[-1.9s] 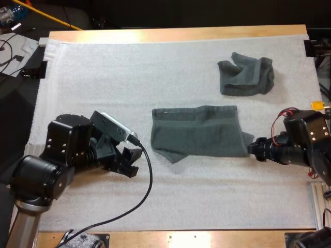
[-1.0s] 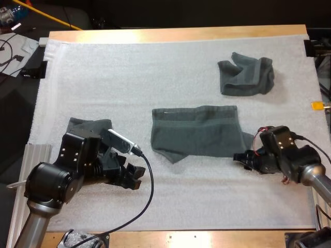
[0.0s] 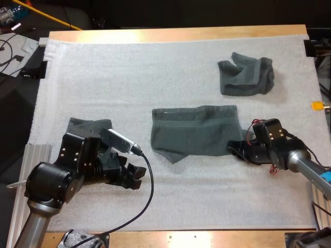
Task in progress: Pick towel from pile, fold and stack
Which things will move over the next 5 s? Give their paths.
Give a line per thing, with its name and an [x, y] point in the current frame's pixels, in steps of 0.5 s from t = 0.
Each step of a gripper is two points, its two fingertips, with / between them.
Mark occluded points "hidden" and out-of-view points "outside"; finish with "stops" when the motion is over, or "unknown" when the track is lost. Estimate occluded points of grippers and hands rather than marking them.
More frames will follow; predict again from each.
dark green towel: [197, 132] [198, 132] [200, 135] [203, 137] [203, 137] [203, 137] [204, 143] [205, 148] [206, 159] [207, 176] [206, 178]
left gripper: [145, 169]/[140, 183] [146, 168]/[141, 181] [160, 168]/[156, 180] [172, 168]/[169, 179] [175, 163]/[176, 174] [178, 159]/[183, 170] [174, 159]/[178, 172] [170, 160]/[174, 175] [167, 166]/[169, 183] [165, 180]/[164, 199] [165, 174]/[162, 192]
right gripper: [228, 144]/[233, 153] [229, 144]/[232, 150] [232, 149]/[234, 154] [234, 153]/[236, 158] [234, 153]/[236, 158] [234, 153]/[236, 158] [238, 154]/[240, 159] [242, 155]/[244, 160] [244, 162]/[246, 166] [242, 177]/[244, 182] [237, 170]/[240, 175]

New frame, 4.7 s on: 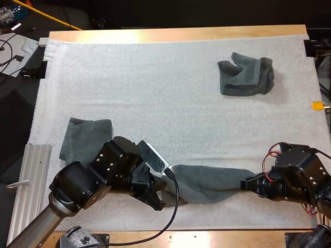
dark green towel: [207, 183] [205, 175] [204, 166] [202, 159] stops
left gripper: [164, 185]/[162, 206] [165, 167]/[163, 182] [165, 150]/[163, 159] [165, 134]/[163, 138] [166, 126]/[160, 133] [169, 123]/[159, 132] [156, 138]/[148, 148] [149, 148]/[142, 160] [145, 156]/[138, 169] [142, 163]/[136, 177] [142, 163]/[136, 177]
right gripper: [242, 183]/[243, 188] [235, 161]/[238, 167] [228, 139]/[232, 146] [222, 119]/[228, 128] [220, 107]/[227, 120] [220, 102]/[227, 114] [232, 123]/[242, 134] [221, 135]/[230, 144] [205, 145]/[211, 151] [191, 152]/[195, 156] [186, 152]/[189, 157]

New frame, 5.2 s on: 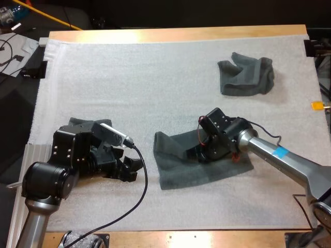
right gripper: [186, 152]/[189, 158] [183, 147]/[185, 151] [169, 114]/[169, 118] [172, 126]/[174, 130] [168, 149]/[171, 153] [163, 166]/[165, 170] [167, 146]/[169, 151] [168, 135]/[170, 140] [166, 138]/[168, 143] [163, 142]/[166, 147] [161, 146]/[163, 150]

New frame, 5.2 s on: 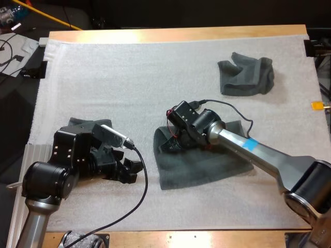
left gripper: [143, 165]/[136, 179] [143, 165]/[136, 179] [143, 166]/[136, 179] [143, 167]/[136, 180] [143, 167]/[136, 180] [143, 168]/[136, 181] [142, 173]/[135, 185] [142, 178]/[134, 191] [143, 182]/[134, 194] [145, 179]/[136, 191] [157, 181]/[149, 193]
right gripper: [160, 147]/[162, 152] [153, 134]/[155, 139] [153, 110]/[154, 115] [168, 108]/[169, 113] [189, 122]/[191, 127] [214, 147]/[217, 152] [229, 161]/[235, 167] [236, 163]/[246, 172] [234, 159]/[242, 168] [233, 158]/[236, 164] [234, 160]/[237, 165]

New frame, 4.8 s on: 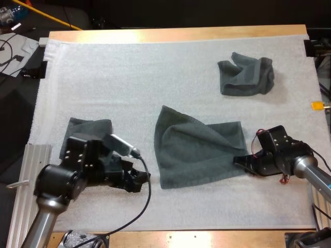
dark green towel: [199, 150] [199, 151] [199, 151] [199, 151] [199, 151] [199, 152] [203, 158] [210, 173] [206, 184] [196, 173] [192, 167]
left gripper: [149, 176]/[140, 189] [169, 187]/[164, 199] [173, 181]/[175, 194] [174, 180]/[177, 192] [174, 182]/[178, 192] [170, 181]/[175, 193] [163, 175]/[167, 192] [159, 175]/[159, 198] [158, 173]/[155, 196] [160, 153]/[159, 163] [161, 138]/[159, 144]
right gripper: [234, 159]/[236, 165] [235, 160]/[237, 165] [235, 160]/[237, 165] [235, 160]/[237, 165] [235, 160]/[237, 165] [237, 160]/[239, 166] [247, 159]/[248, 165] [253, 167]/[254, 174] [244, 172]/[246, 179] [226, 147]/[229, 153] [219, 131]/[223, 138]

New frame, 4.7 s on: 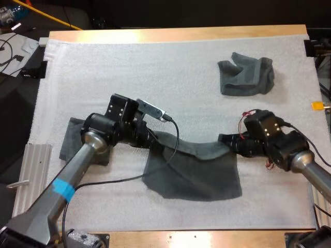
dark green towel: [192, 169] [192, 165] [191, 161] [191, 158] [191, 158] [191, 158] [191, 158] [191, 158] [191, 157] [191, 154] [191, 151]
left gripper: [161, 145]/[160, 150] [162, 133]/[159, 140] [163, 121]/[158, 129] [164, 110]/[158, 119] [154, 130]/[148, 141] [144, 151]/[138, 163] stops
right gripper: [219, 136]/[222, 143] [219, 127]/[224, 135] [220, 118]/[226, 128] [221, 109]/[228, 120] [213, 136]/[220, 136] [206, 163]/[212, 152] [195, 157]/[198, 161] [186, 139]/[188, 145] [175, 135]/[178, 140] [168, 120]/[170, 125] [174, 97]/[175, 102]

